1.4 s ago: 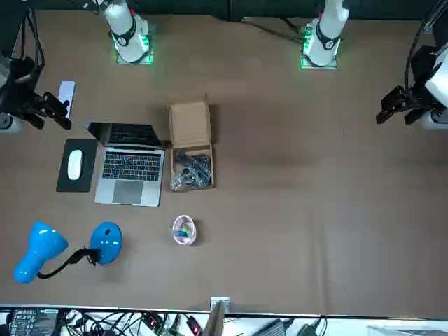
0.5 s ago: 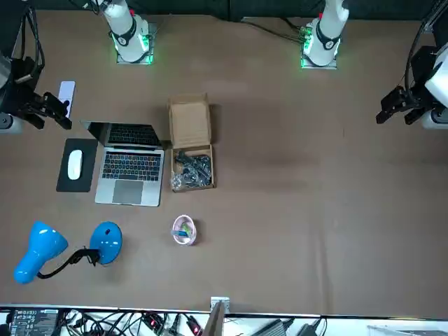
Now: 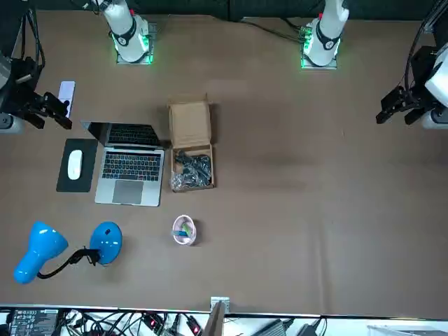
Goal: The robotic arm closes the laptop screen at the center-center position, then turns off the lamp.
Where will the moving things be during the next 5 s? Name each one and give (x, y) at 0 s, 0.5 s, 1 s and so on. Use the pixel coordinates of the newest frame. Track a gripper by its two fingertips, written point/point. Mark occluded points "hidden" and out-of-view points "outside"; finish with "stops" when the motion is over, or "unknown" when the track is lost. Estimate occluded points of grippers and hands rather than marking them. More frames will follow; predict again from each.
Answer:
left gripper: (69, 128)/(41, 127) (76, 109)/(48, 108) (82, 90)/(54, 89) (92, 74)/(66, 72) (97, 74)/(85, 72) (101, 80)/(97, 80) (109, 94)/(105, 94) (117, 108)/(113, 108) (121, 118)/(117, 118) (121, 125)/(116, 125) (121, 137)/(116, 137)

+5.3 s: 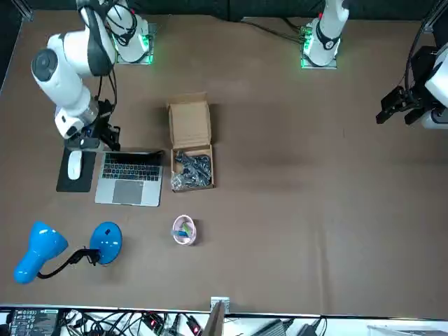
left gripper: (120, 150)/(115, 150) (121, 167)/(117, 168) (127, 176)/(123, 177) (131, 184)/(127, 185) (129, 186)/(125, 187) (124, 185)/(120, 185) (119, 183)/(115, 183) (121, 189)/(117, 189) (124, 194)/(120, 195) (126, 200)/(122, 202) (128, 207)/(124, 209)

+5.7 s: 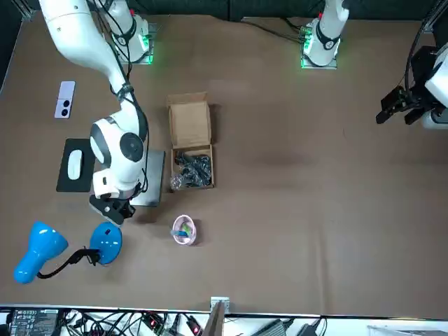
left gripper: (130, 216)/(127, 218) (126, 220)/(123, 222) (124, 224)/(120, 226) (122, 225)/(119, 227) (122, 226)/(119, 228) (122, 227)/(118, 229) stops

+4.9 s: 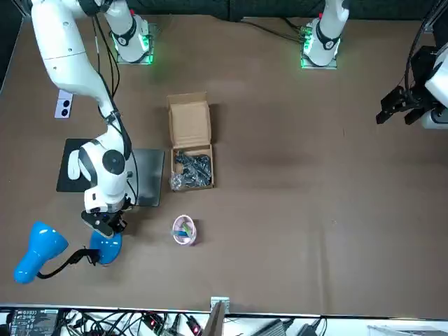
left gripper: (120, 229)/(116, 231) (120, 229)/(116, 231) (119, 229)/(116, 232) (119, 230)/(115, 232) (118, 230)/(115, 232) (118, 231)/(114, 233) (117, 231)/(114, 233) (116, 232)/(113, 234) (116, 233)/(112, 235) (111, 234)/(108, 236) (112, 227)/(109, 229)

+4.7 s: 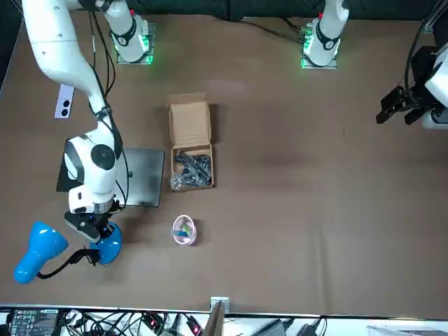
left gripper: (109, 234)/(106, 236) (114, 223)/(111, 225) (125, 204)/(122, 207) (135, 174)/(127, 178) (125, 143)/(108, 148) (98, 117)/(74, 117) (76, 105)/(50, 103) (57, 102)/(29, 99) (63, 107)/(35, 105) (63, 110)/(34, 107) (62, 114)/(32, 111)

